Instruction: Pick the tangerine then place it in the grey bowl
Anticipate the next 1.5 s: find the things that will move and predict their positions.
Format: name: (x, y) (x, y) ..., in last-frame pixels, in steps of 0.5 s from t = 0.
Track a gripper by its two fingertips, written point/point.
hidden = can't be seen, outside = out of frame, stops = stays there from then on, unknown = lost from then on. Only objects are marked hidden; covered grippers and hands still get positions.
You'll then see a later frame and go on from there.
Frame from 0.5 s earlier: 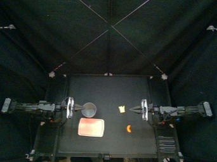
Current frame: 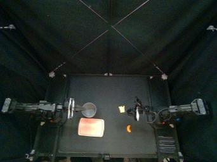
right gripper: (126, 112)/(126, 113) (127, 125)/(128, 126) (129, 124)/(134, 128) (127, 128)/(132, 132)

